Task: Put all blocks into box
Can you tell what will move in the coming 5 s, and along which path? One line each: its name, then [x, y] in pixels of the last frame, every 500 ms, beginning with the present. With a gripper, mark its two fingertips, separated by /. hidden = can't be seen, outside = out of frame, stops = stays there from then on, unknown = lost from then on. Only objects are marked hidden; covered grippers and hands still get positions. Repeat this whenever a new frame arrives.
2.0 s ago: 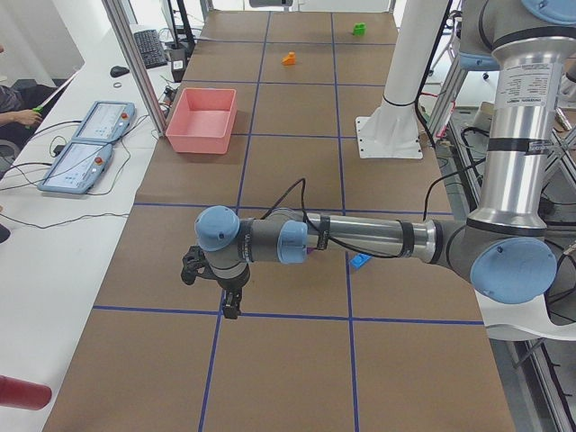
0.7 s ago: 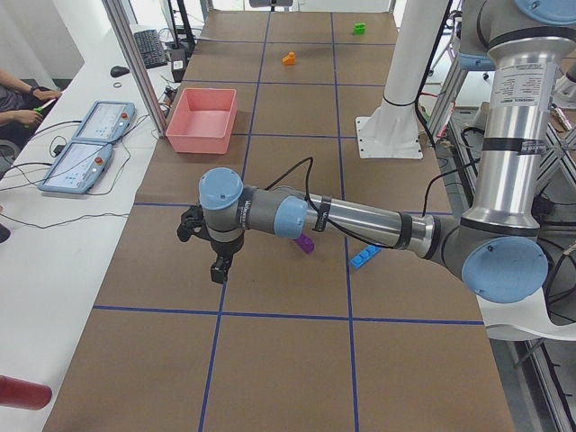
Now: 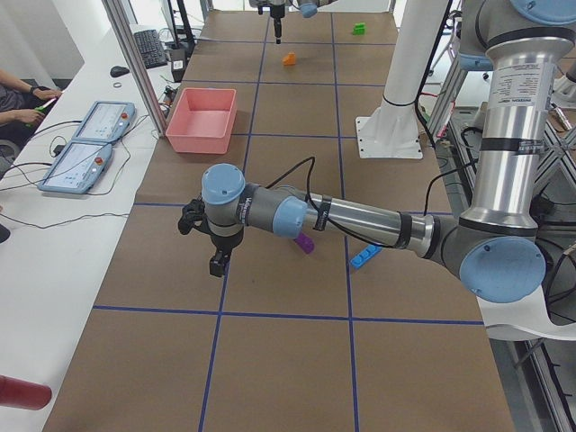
orange block: [289, 59] [289, 59] [289, 59] [288, 56] [287, 47] [275, 37] [262, 27] [250, 20] [243, 20] [236, 20] [222, 37]
purple block: [302, 241] [302, 241] [302, 241] [302, 241] [302, 241] [302, 241] [302, 241] [302, 241] [302, 241] [302, 241] [305, 225]
robot's left gripper: [222, 272]/[235, 244] [222, 270]/[235, 242] [220, 269]/[234, 241] [221, 267]/[234, 240] [233, 248]/[249, 224] [263, 237]/[281, 218] [286, 241]/[302, 222] [292, 246]/[307, 228] [298, 249]/[313, 231] [300, 251]/[313, 235] [308, 237]/[311, 229]
robot's right gripper: [279, 46]/[277, 39] [288, 58]/[286, 49] [291, 63]/[289, 55] [292, 64]/[291, 60] [291, 53]/[290, 50] [279, 34]/[278, 32] [264, 28]/[264, 27] [254, 25]/[254, 23] [246, 23]/[246, 22] [239, 26]/[239, 25] [227, 39]/[227, 38]

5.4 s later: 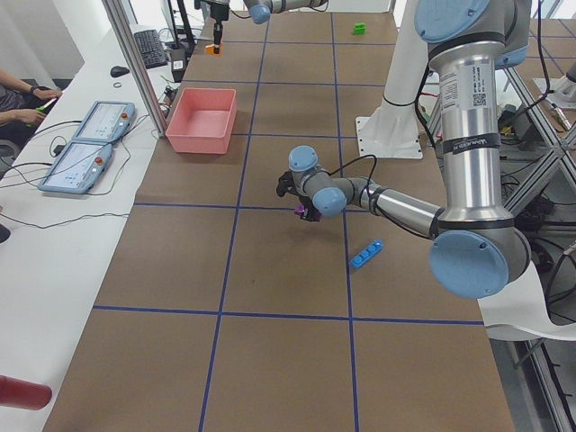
orange block: [212, 50] [206, 75] [207, 96] [210, 116] stops
purple block: [307, 213] [291, 196] [259, 163] [224, 126] [209, 109] [197, 98] [192, 93] [193, 95] [194, 98] [197, 109] [200, 119]
robot's left gripper: [312, 220]/[315, 212] [300, 204]/[303, 195] [273, 175]/[276, 167] [235, 135]/[237, 126] [202, 107]/[204, 99] [197, 98]/[199, 91] [198, 100]/[199, 94] [200, 104]/[201, 98] [200, 105]/[201, 99] [200, 108]/[201, 100] [199, 110]/[203, 93]
robot's right gripper: [217, 56]/[217, 54] [211, 83]/[210, 80] [206, 90]/[205, 83] [203, 74]/[205, 66] [207, 60]/[209, 51] [205, 67]/[206, 58] [209, 80]/[208, 71] [212, 86]/[210, 77] [211, 88]/[209, 79] [211, 92]/[208, 83] [211, 94]/[209, 86]

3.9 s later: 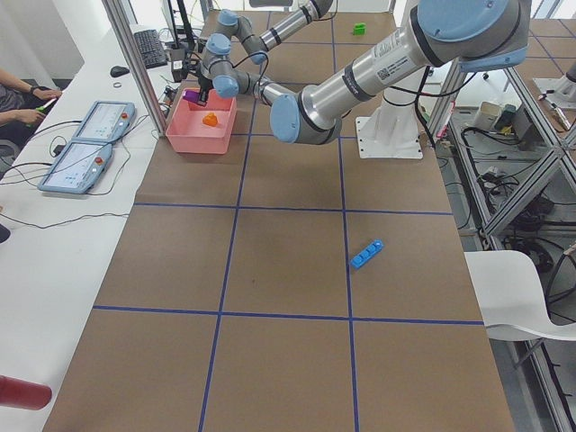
purple block: [193, 96] [196, 107] [199, 117] [202, 127] stops
small blue block: hidden hidden hidden hidden hidden hidden hidden hidden [203, 74] [207, 94] [211, 111]
robot's left gripper: [200, 105]/[201, 98] [200, 107]/[201, 101] [199, 110]/[202, 94] [199, 108]/[203, 91] [201, 103]/[205, 86] [210, 122]/[213, 102] [225, 135]/[228, 113] [251, 163]/[255, 141] [275, 201]/[284, 179] [302, 212]/[312, 192] [330, 233]/[338, 212]
robot's right gripper: [211, 88]/[209, 79] [211, 91]/[209, 83] [211, 94]/[209, 85] [210, 97]/[208, 88] [209, 97]/[208, 93] [208, 96]/[207, 93] [201, 87]/[200, 84] [195, 71]/[195, 68] [198, 77]/[198, 74] [202, 91]/[202, 86] [199, 82]/[200, 74]

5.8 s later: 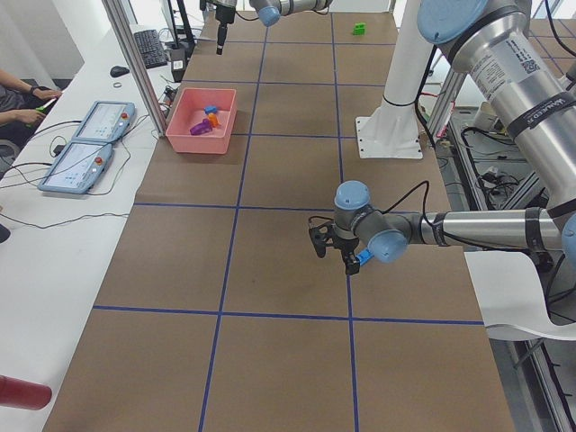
long blue block: [366, 254] [366, 254] [366, 254] [366, 254] [366, 255] [366, 255] [366, 255] [366, 249] [354, 225] [328, 187] [309, 162]
robot's left gripper: [347, 272]/[337, 248] [359, 261]/[344, 241] [369, 258]/[355, 239] [378, 254]/[364, 235] [379, 254]/[365, 236] [378, 256]/[365, 238] [377, 258]/[368, 245] [375, 252]/[370, 245] [374, 232]/[369, 224] [343, 189]/[339, 181] [303, 150]/[300, 142]
robot's right gripper: [219, 56]/[220, 50] [221, 54]/[222, 48] [221, 52]/[222, 46] [223, 50]/[223, 44] [234, 41]/[233, 35] [241, 32]/[239, 27] [242, 30]/[241, 25] [245, 24]/[243, 19] [254, 22]/[252, 16] [265, 22]/[264, 16] [285, 25]/[284, 18]

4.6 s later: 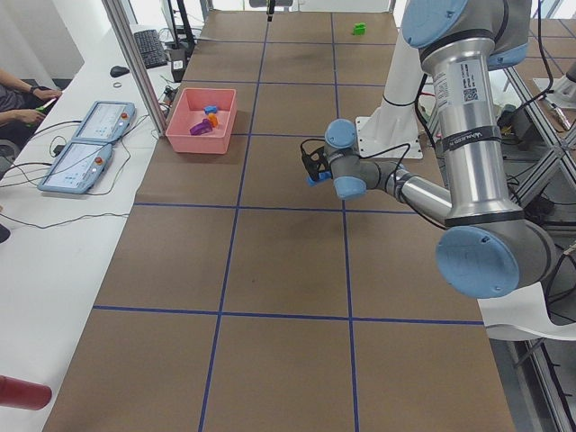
long blue block: [321, 176] [304, 157] [287, 137] [271, 119] [269, 121] [269, 121] [268, 121] [268, 121] [268, 121] [260, 114] [241, 101]
robot's left gripper: [332, 176]/[328, 168] [296, 142]/[293, 134] [285, 126]/[282, 118] [281, 122]/[279, 113] [280, 123]/[278, 115] [279, 124]/[277, 116] [280, 123]/[277, 114] [280, 123]/[277, 115] [280, 123]/[277, 114] [274, 118]/[271, 110] [255, 106]/[252, 98]
robot's right gripper: [270, 23]/[269, 17] [292, 25]/[291, 17] [319, 26]/[317, 18] [343, 23]/[340, 15] [351, 22]/[348, 14] [347, 26]/[345, 16] [352, 28]/[349, 18] [355, 30]/[352, 22] [358, 30]/[354, 23] [359, 32]/[356, 25] [360, 33]/[358, 27]

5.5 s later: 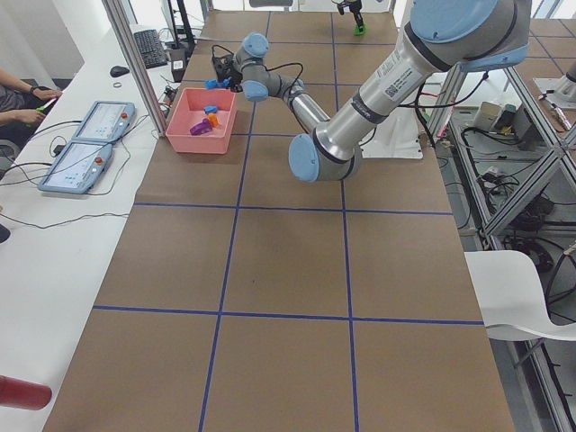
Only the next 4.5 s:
long blue block: [218, 84] [207, 86] [197, 105] [189, 121] stops
green block: [359, 29] [363, 26] [352, 26] [338, 24] [301, 13] [265, 7] [232, 13] [220, 40] [212, 70] [205, 91]
robot's left gripper: [228, 89]/[226, 81] [215, 89]/[213, 81] [209, 97]/[204, 84] [205, 96]/[196, 76] [196, 90]/[186, 70] [178, 93]/[166, 72] [181, 145]/[174, 125] [206, 201]/[203, 180] [210, 217]/[209, 197] [211, 221]/[211, 200]
robot's right gripper: [361, 32]/[360, 30] [366, 28]/[364, 26] [359, 28]/[358, 26] [338, 28]/[337, 26] [301, 17]/[300, 15] [263, 7]/[262, 5] [232, 16]/[231, 13] [206, 51]/[206, 48] [201, 84]/[201, 80] [206, 95]/[207, 88]

